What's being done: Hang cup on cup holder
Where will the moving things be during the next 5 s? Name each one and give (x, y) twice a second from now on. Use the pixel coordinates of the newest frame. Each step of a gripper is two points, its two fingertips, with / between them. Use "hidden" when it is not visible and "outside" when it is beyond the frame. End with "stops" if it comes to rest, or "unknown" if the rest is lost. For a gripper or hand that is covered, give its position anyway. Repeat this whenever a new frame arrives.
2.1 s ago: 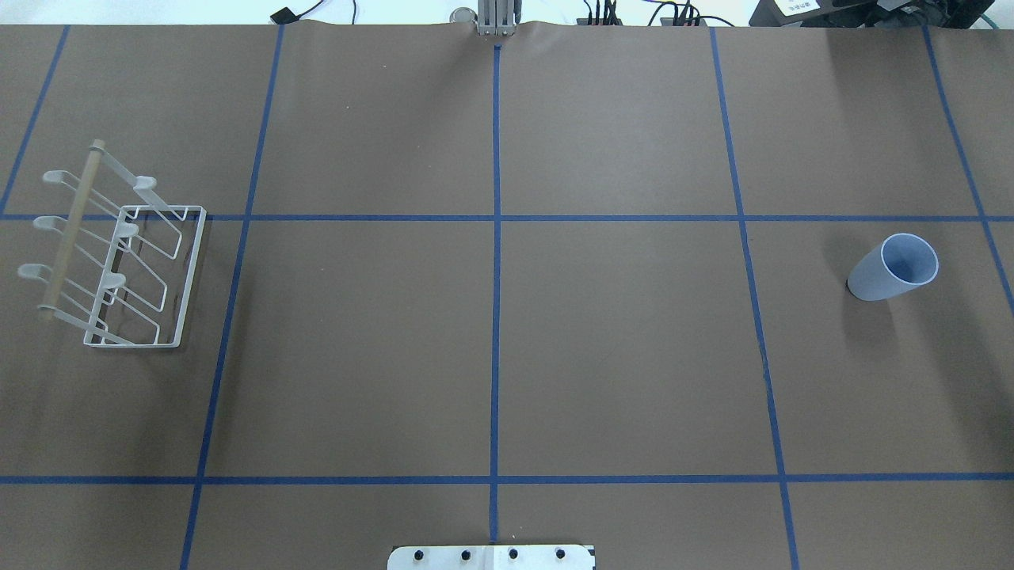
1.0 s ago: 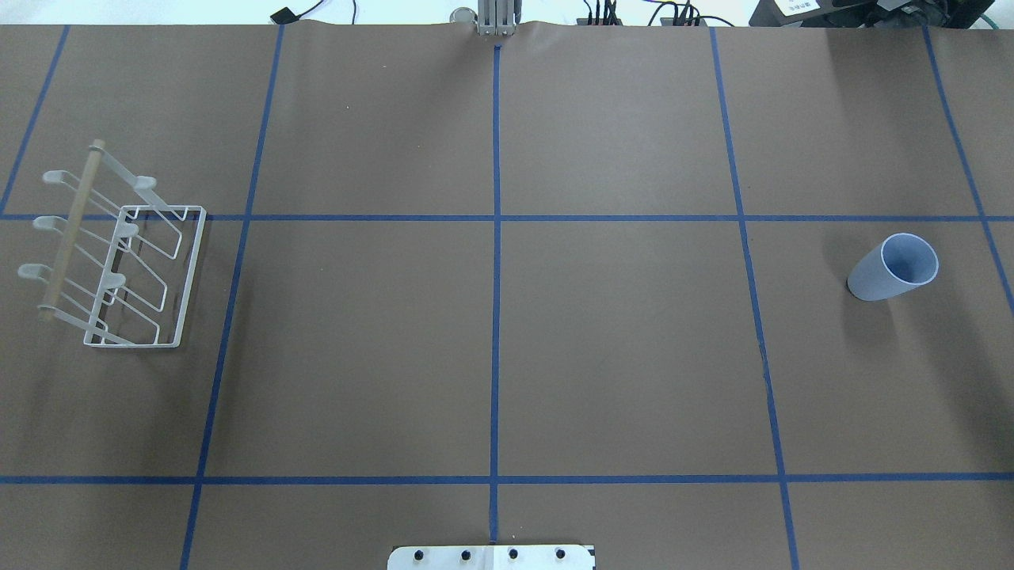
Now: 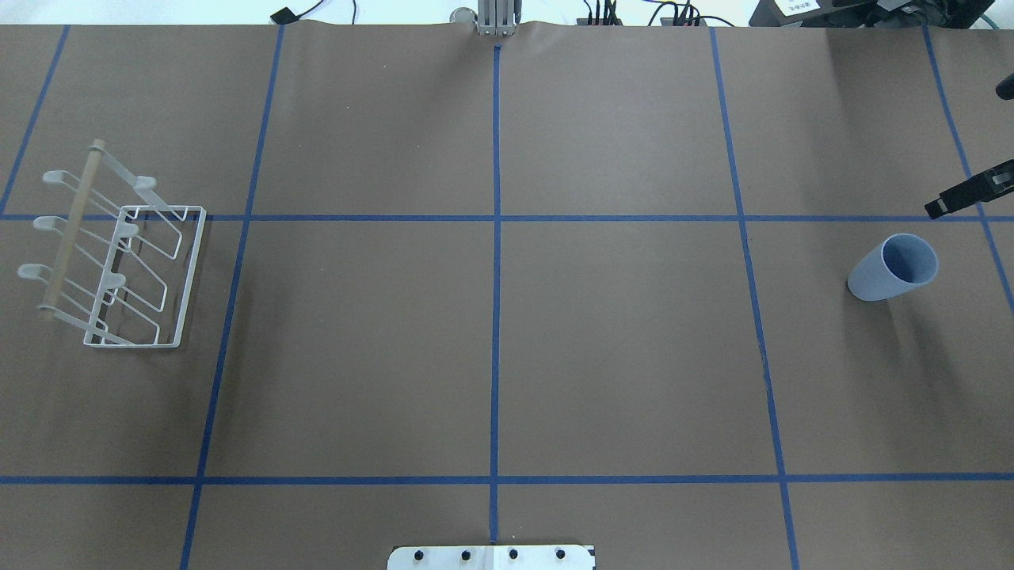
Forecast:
light blue cup: (892, 268) (892, 268) (892, 268) (877, 256) (849, 234) (807, 211) (757, 188) (713, 172) (710, 206) (702, 243) (692, 266)
robot's left gripper: outside outside outside outside outside outside outside (18, 148)/(48, 131) (90, 159)/(103, 131) (183, 191)/(182, 152) (318, 214)/(310, 159)
robot's right gripper: (920, 216)/(967, 197) (899, 242)/(944, 226) (894, 258)/(936, 244) (899, 260)/(911, 256) (878, 238)/(880, 237) (811, 186)/(813, 186) (768, 161)/(770, 161) (736, 185)/(737, 186) (726, 214)/(725, 215) (710, 252)/(709, 253) (695, 274)/(694, 274)

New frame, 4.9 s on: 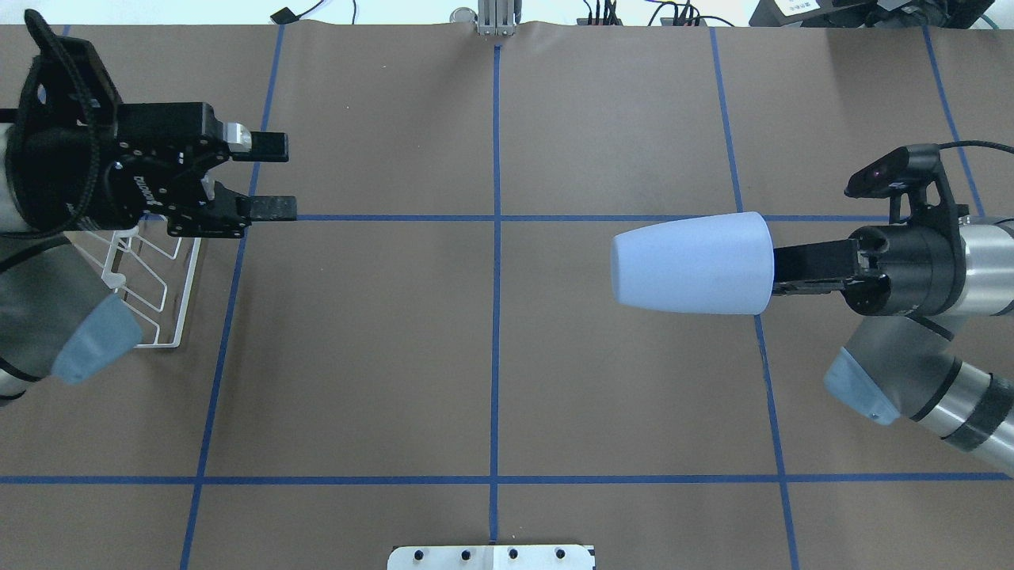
light blue cup: (696, 264) (670, 279) (646, 300) (615, 320) (593, 329) (587, 333) (582, 337) (562, 324) (542, 310) (500, 260) (400, 200)
robot's left gripper: (301, 208)/(294, 153) (432, 280)/(425, 222) (481, 331)/(478, 275) (503, 347)/(504, 292) (521, 362)/(524, 310) (530, 371)/(534, 320) (536, 372)/(540, 327) (541, 386)/(546, 350) (526, 375)/(531, 341) (460, 287)/(477, 257) (360, 216)/(391, 192)
robot's right gripper: (698, 271)/(697, 272) (671, 285)/(669, 286) (652, 305)/(650, 306) (616, 328)/(614, 329) (601, 335)/(599, 336) (597, 341)/(595, 342) (594, 345)/(592, 346) (607, 335)/(591, 348) (664, 284)/(638, 307) (746, 173)/(749, 191) (832, 109)/(859, 122)

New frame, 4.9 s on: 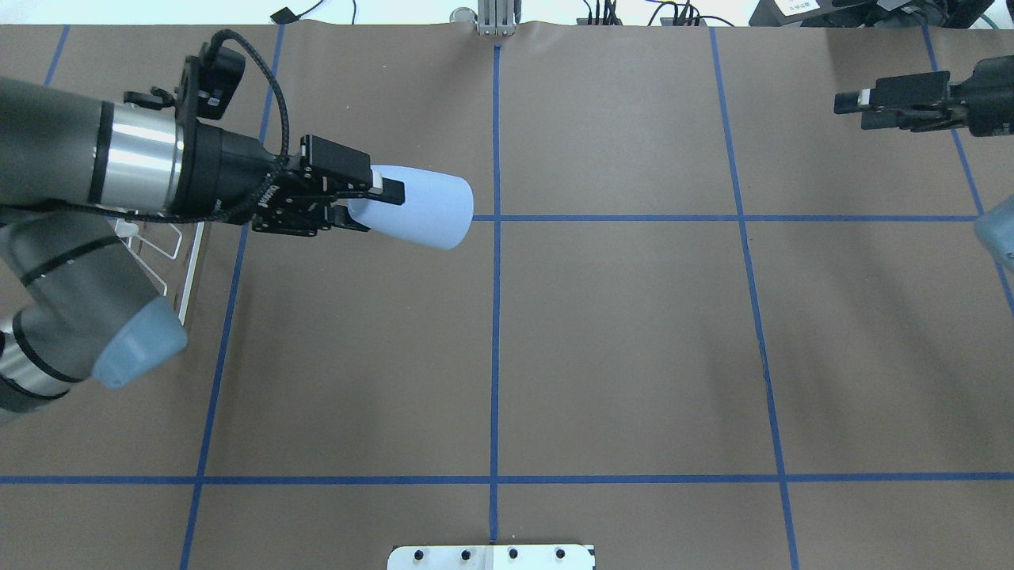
light blue cup: (412, 206) (308, 154) (225, 122) (177, 129) (136, 147) (124, 152) (129, 150) (134, 154) (139, 166) (145, 180) (156, 193)
robot's left gripper: (375, 223)/(404, 198) (263, 161)/(300, 141) (182, 123)/(225, 113) (79, 121)/(134, 130) (68, 135)/(123, 146) (73, 139)/(125, 150) (86, 132)/(137, 144) (86, 136)/(136, 146) (88, 145)/(137, 155) (105, 168)/(153, 178) (94, 172)/(155, 185)
robot's right gripper: (821, 113)/(846, 128) (897, 112)/(937, 104) (947, 138)/(993, 112) (1005, 178)/outside outside outside outside outside stops

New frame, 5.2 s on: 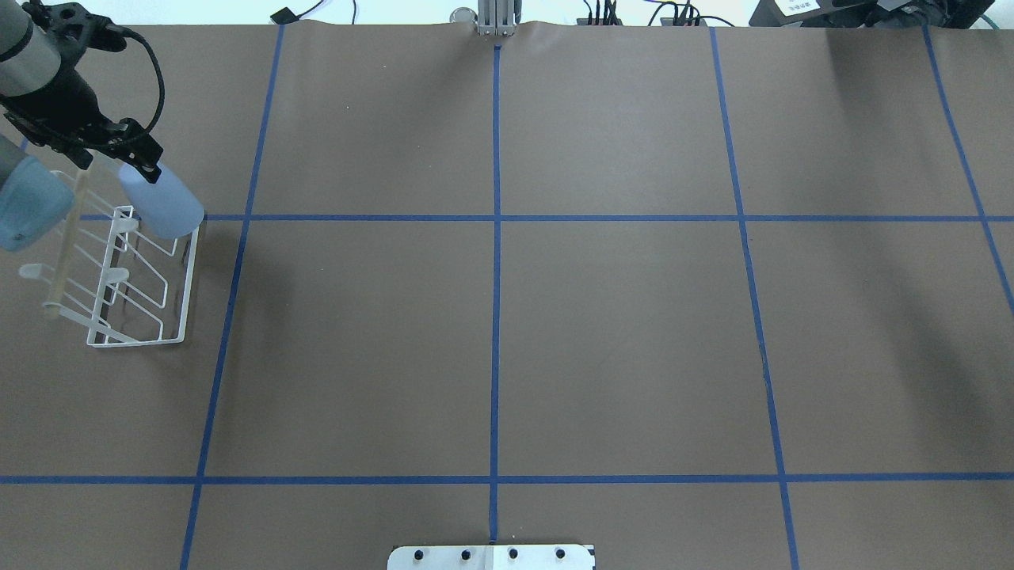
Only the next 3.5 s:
robot's left gripper: (90, 166)/(154, 179) (57, 137)/(129, 149) outside outside outside outside outside outside
robot's right gripper: outside outside (1012, 210)/outside outside outside outside outside outside

